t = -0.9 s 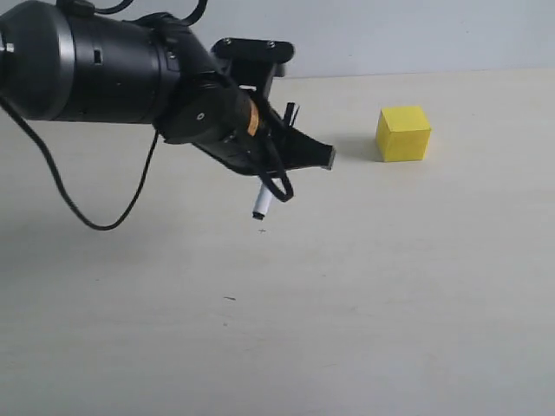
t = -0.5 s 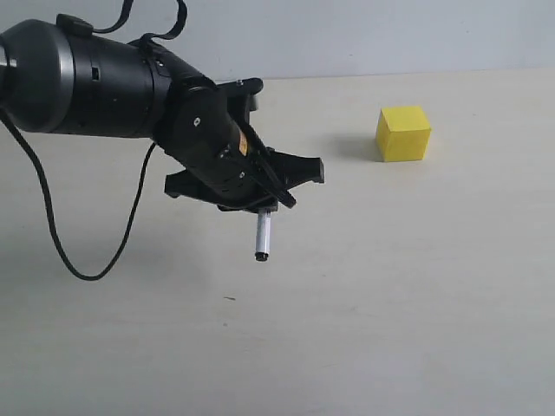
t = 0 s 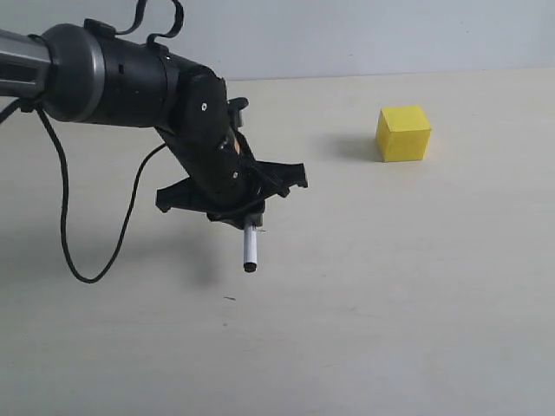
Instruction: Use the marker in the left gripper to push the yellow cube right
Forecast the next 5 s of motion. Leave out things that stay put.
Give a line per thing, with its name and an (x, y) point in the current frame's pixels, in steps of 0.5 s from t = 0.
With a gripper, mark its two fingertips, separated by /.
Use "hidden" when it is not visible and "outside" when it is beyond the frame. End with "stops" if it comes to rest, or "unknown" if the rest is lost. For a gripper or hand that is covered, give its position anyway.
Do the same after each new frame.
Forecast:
black and white marker: (251, 225) (255, 231) (259, 236) stops
robot's left gripper: (245, 225)/(260, 223) (254, 242)/(269, 240) (252, 241)/(280, 235) (251, 240)/(283, 234) (254, 169)/(266, 167) (223, 144)/(223, 144) (170, 94)/(171, 94) outside outside outside outside

